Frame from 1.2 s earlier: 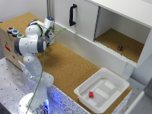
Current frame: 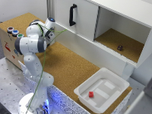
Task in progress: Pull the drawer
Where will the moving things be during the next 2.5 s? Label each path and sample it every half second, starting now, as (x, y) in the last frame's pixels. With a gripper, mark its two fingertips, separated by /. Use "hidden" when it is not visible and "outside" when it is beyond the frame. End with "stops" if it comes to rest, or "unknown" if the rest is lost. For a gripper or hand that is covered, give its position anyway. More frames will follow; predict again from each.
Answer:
gripper: (45, 42)/(44, 41) (46, 43)/(44, 41) (48, 44)/(46, 43) (49, 45)/(47, 43) (51, 46)/(49, 45) (53, 51)/(49, 48)

